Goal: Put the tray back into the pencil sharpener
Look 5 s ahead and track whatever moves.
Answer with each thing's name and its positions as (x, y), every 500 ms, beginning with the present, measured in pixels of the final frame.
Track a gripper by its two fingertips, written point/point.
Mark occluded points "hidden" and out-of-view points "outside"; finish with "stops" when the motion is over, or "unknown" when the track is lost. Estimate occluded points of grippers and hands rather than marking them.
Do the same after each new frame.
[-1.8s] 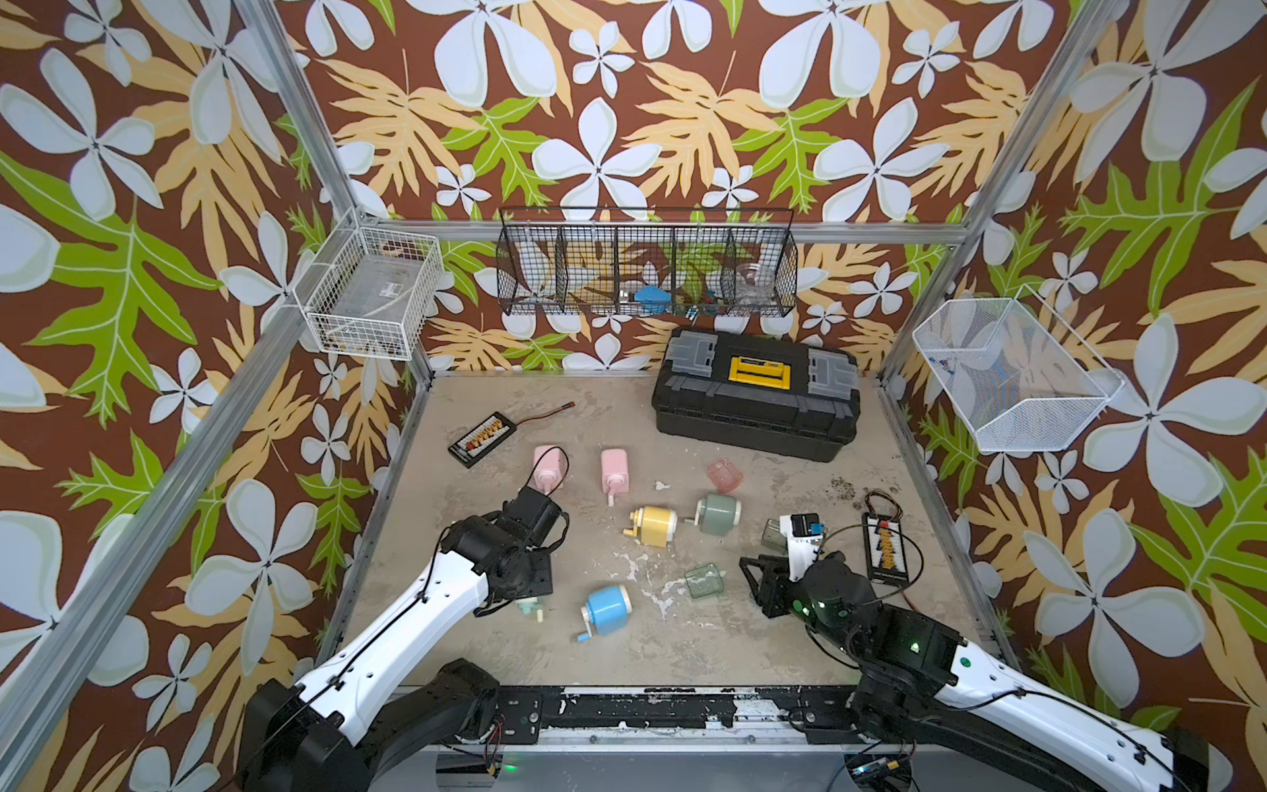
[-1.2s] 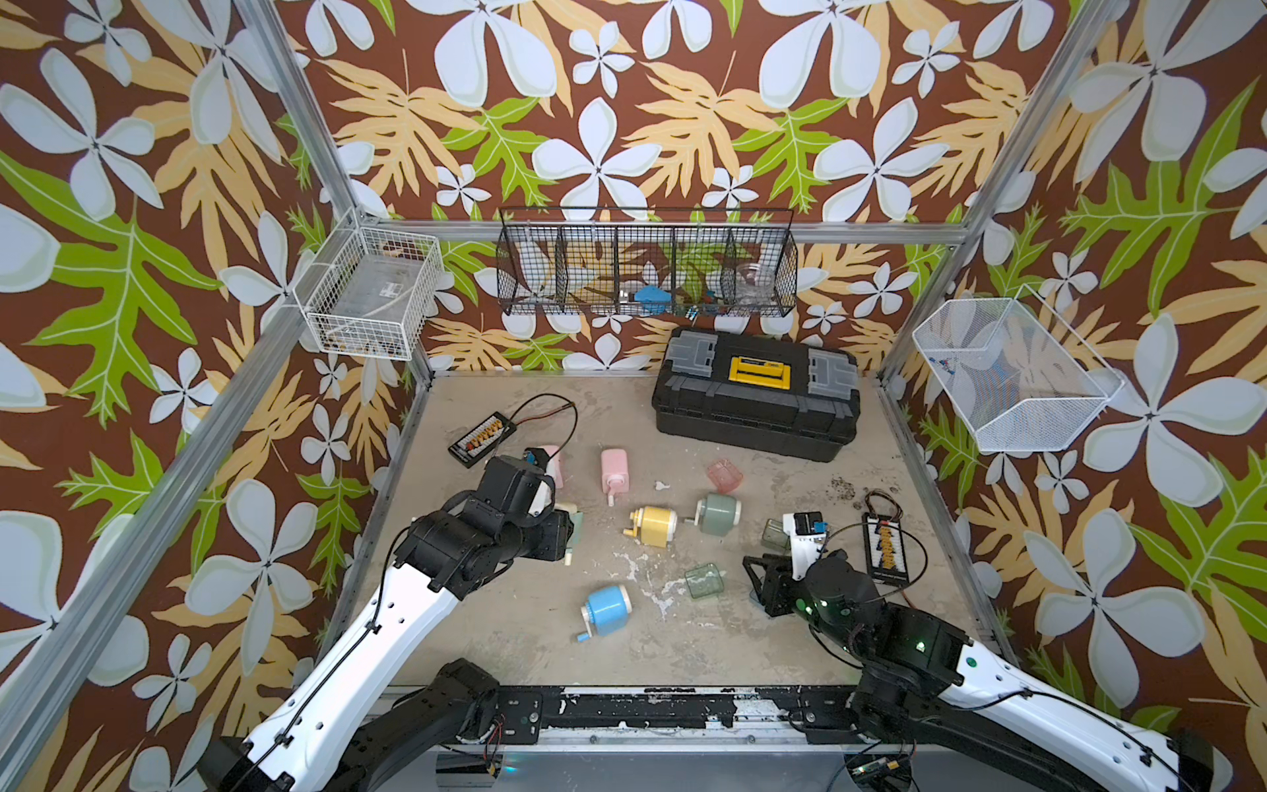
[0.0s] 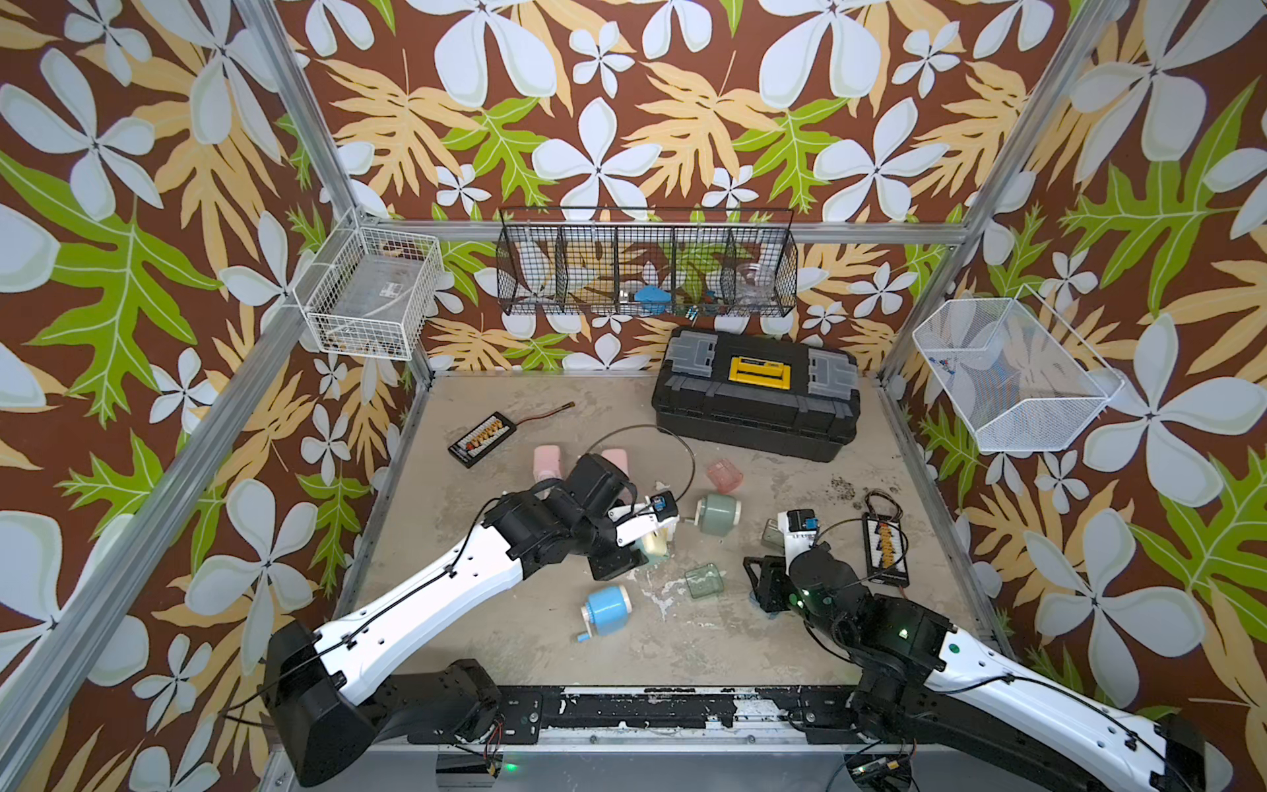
mint green pencil sharpener: (651, 537) (669, 556) (671, 567) stops
robot's left gripper: (634, 530)/(645, 561) (648, 547)/(652, 579) (654, 555)/(659, 586) (654, 565)/(658, 595) (651, 561)/(658, 600) (653, 558)/(661, 600) (652, 557)/(659, 599) (653, 557)/(660, 597) (653, 562)/(659, 593) stops
robot's right gripper: (745, 561)/(763, 560) (754, 568)/(771, 568) (759, 572)/(777, 573) (762, 576)/(779, 577) (762, 577)/(780, 578) (741, 574)/(760, 571) (719, 574)/(739, 568) (714, 570)/(730, 566) (711, 573)/(717, 572) stops

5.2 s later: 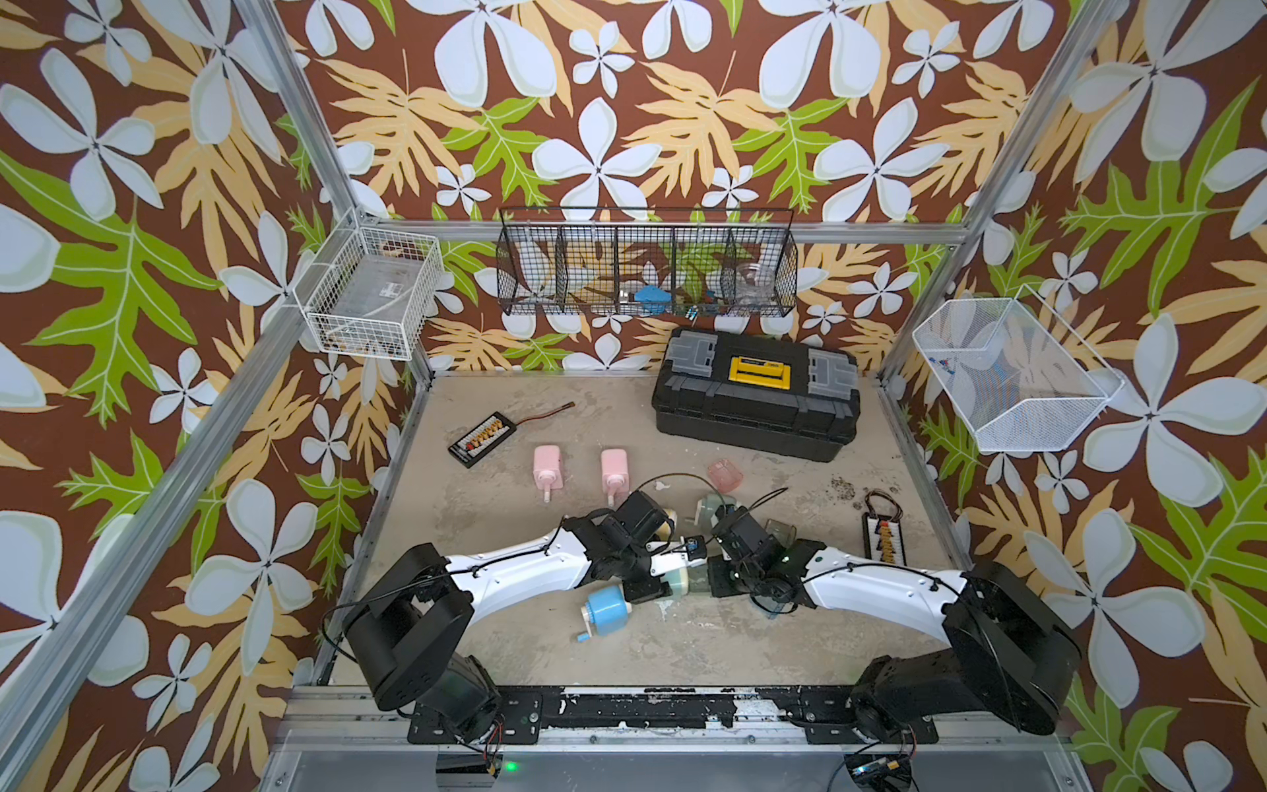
mint green pencil sharpener: (667, 574) (668, 574) (669, 574) (671, 574) (671, 574) (671, 574) (671, 574) (671, 574) (671, 573) (671, 564) (623, 533)
robot's left gripper: (664, 564)/(669, 594) (663, 564)/(669, 595) (665, 564)/(671, 594) (667, 564)/(672, 595) (667, 564)/(673, 595) (666, 564)/(672, 594) (666, 564)/(672, 594) (667, 564)/(673, 594) (667, 564)/(673, 594) (666, 550)/(676, 582) (629, 503)/(652, 528)
robot's right gripper: (712, 575)/(716, 575) (709, 577)/(714, 577) (707, 576)/(710, 576) (705, 575)/(708, 575) (701, 579)/(707, 580) (696, 577)/(703, 578) (712, 579)/(717, 579) (697, 582)/(700, 583) (691, 584)/(694, 584) (731, 552)/(737, 552) (759, 544)/(765, 544)

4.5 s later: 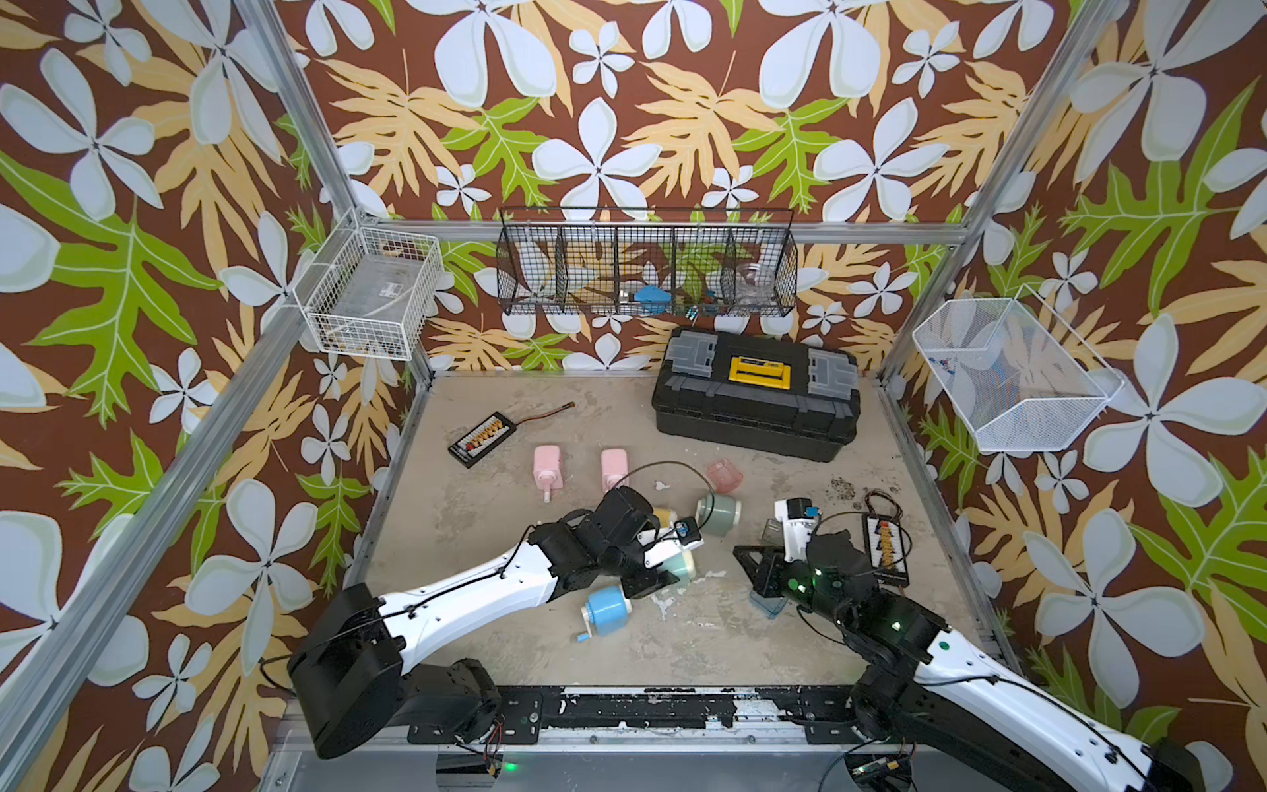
mint green pencil sharpener: (671, 562) (620, 531) (568, 499) (517, 467) (503, 473) (511, 473) (510, 472) (509, 469) (509, 469) hidden hidden
robot's left gripper: (666, 549)/(676, 580) (625, 499)/(649, 523) (540, 464)/(571, 468) (497, 456)/(526, 453) (489, 464)/(517, 463) (498, 464)/(524, 462) (488, 467)/(524, 465) (462, 445)/(503, 441) (506, 435)/(541, 433) (534, 440)/(563, 439) (534, 441)/(561, 438)
robot's right gripper: (735, 550)/(740, 550) (759, 544)/(765, 545) (760, 549)/(766, 549) (752, 551)/(758, 551) (748, 552)/(754, 552) (747, 552)/(754, 552) (747, 552)/(754, 552) (740, 553)/(748, 553) (740, 542)/(750, 541) (749, 493)/(765, 493) (734, 462)/(750, 457)

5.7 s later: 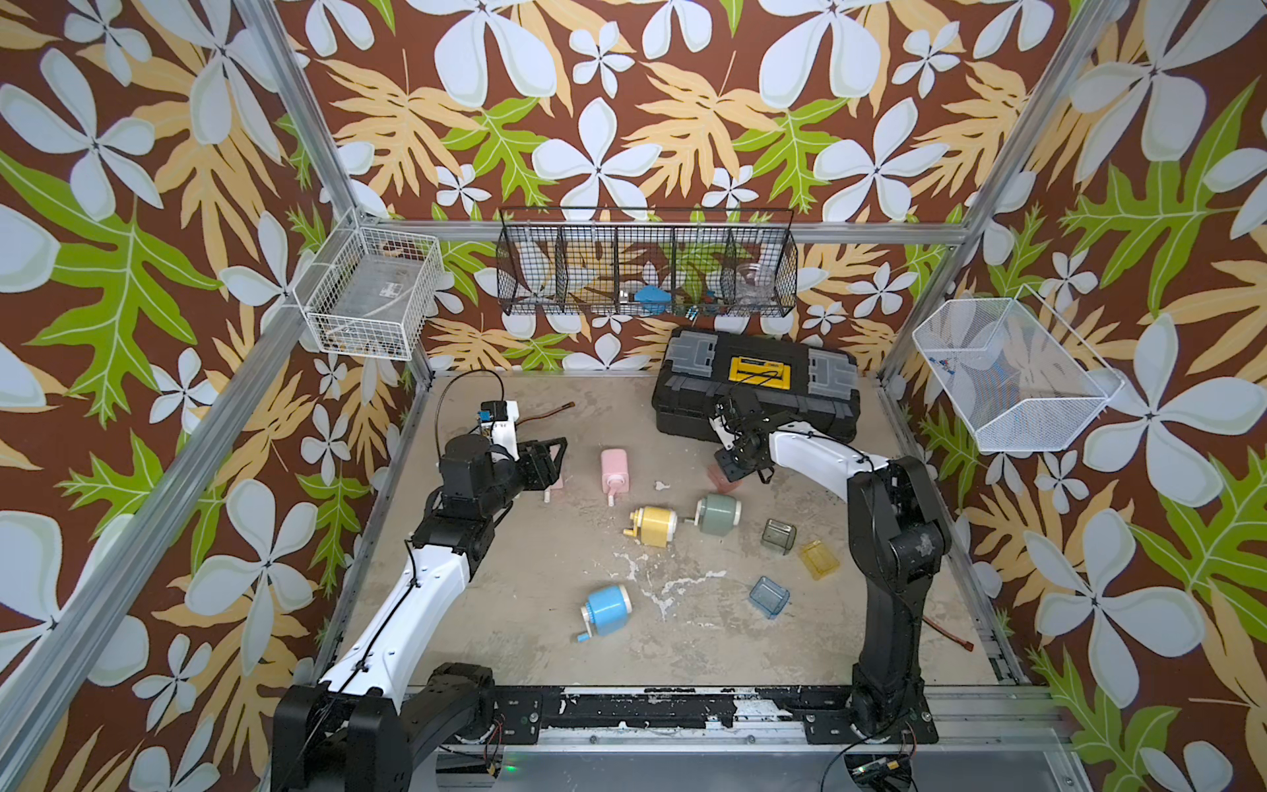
clear pink tray: (725, 475) (725, 475) (725, 475) (734, 459) (719, 507) (705, 564) (701, 589) stops
robot's left gripper: (538, 443)/(565, 441) (537, 444)/(564, 443) (535, 443)/(562, 442) (534, 444)/(562, 442) (534, 446)/(561, 445) (533, 446)/(560, 445) (532, 446)/(559, 445) (529, 446)/(557, 444) (528, 446)/(556, 444) (530, 450)/(557, 448) (557, 448)/(590, 449)
robot's right gripper: (732, 466)/(741, 460) (733, 468)/(738, 466) (734, 464)/(734, 464) (744, 448)/(744, 448) (726, 475)/(726, 475) (699, 566)/(699, 566) (701, 577)/(701, 577) (701, 581)/(701, 579) (698, 572)/(699, 558) (712, 535)/(721, 527) (737, 525)/(748, 521)

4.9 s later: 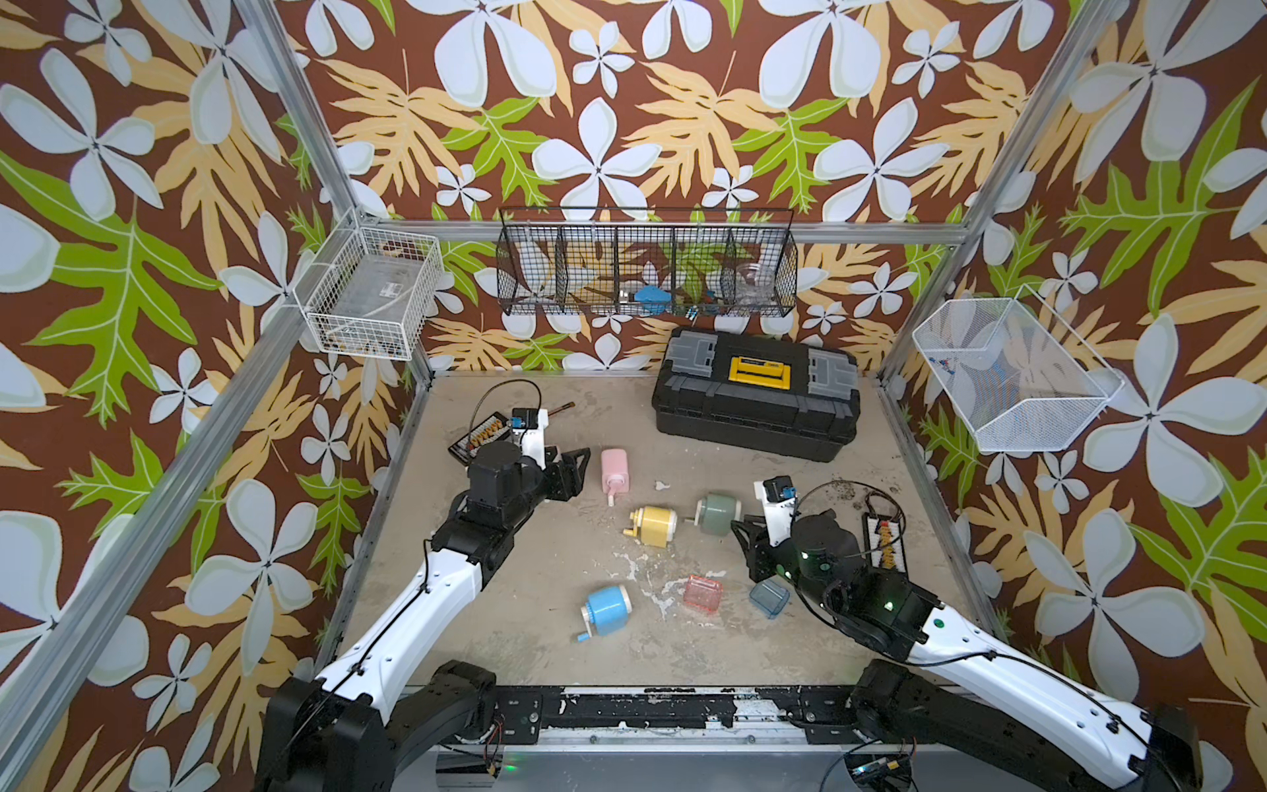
pink pencil sharpener: (614, 471) hidden hidden hidden (614, 475) (614, 477) hidden (620, 471) (625, 526) (637, 549) (651, 565)
robot's left gripper: (555, 449)/(587, 451) (583, 460)/(621, 461) (592, 457)/(638, 458) (592, 465)/(636, 466) (599, 466)/(634, 469) (607, 466)/(630, 468) (601, 448)/(629, 451) (609, 464)/(634, 481) (630, 515)/(637, 549) (655, 544)/(652, 577) (665, 556)/(660, 587)
robot's right gripper: (732, 524)/(744, 519) (747, 532)/(759, 529) (757, 536)/(769, 534) (758, 537)/(770, 535) (757, 536)/(769, 534) (757, 536)/(769, 534) (758, 533)/(770, 531) (758, 533)/(770, 531) (739, 546)/(751, 544) (729, 562)/(741, 564) (725, 574)/(736, 577)

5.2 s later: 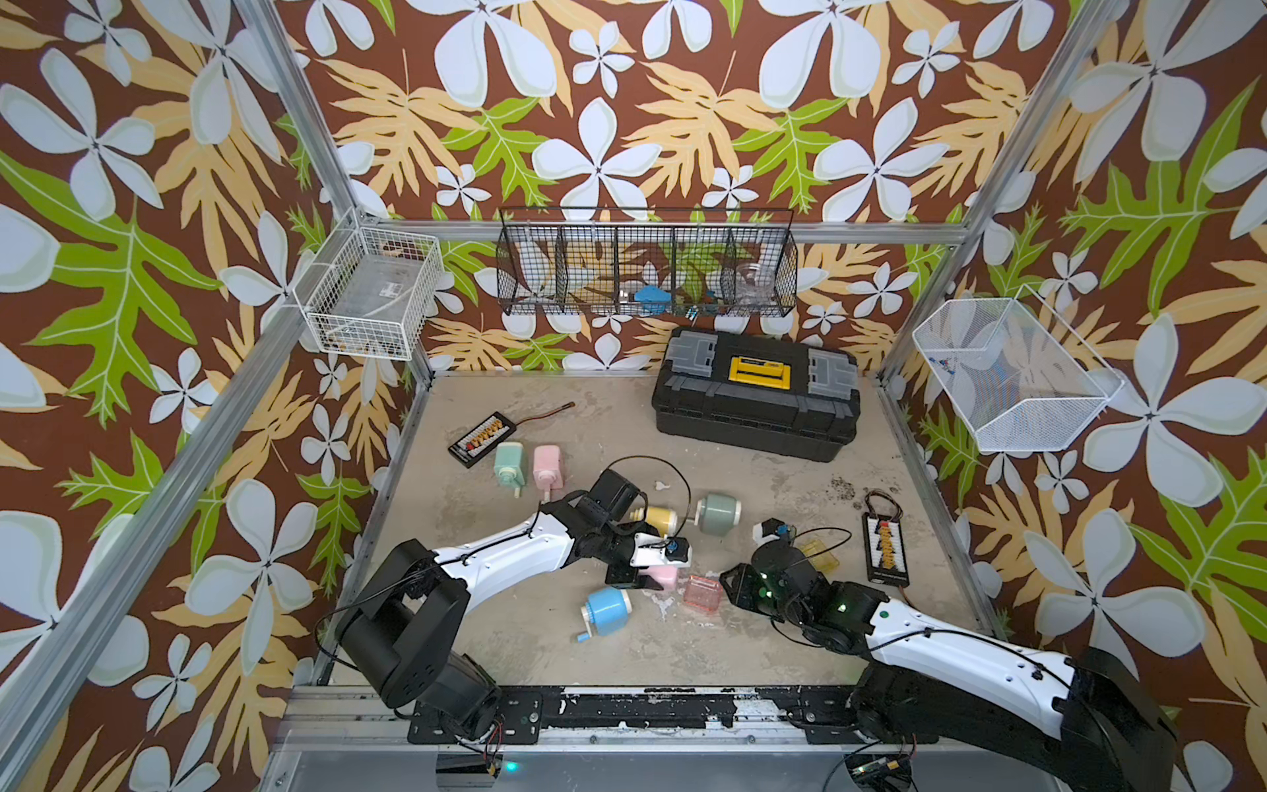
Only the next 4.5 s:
clear pink tray: (703, 594) (701, 593) (698, 593) (695, 591) (689, 589) (685, 588) (685, 588) (678, 584) (676, 580) (679, 566)
robot's right gripper: (722, 578)/(732, 581) (715, 588)/(725, 591) (712, 594)/(720, 597) (707, 594)/(713, 597) (704, 587)/(708, 589) (699, 585)/(703, 587) (718, 582)/(718, 582) (691, 590)/(692, 590) (684, 589)/(684, 589) (718, 556)/(719, 557)

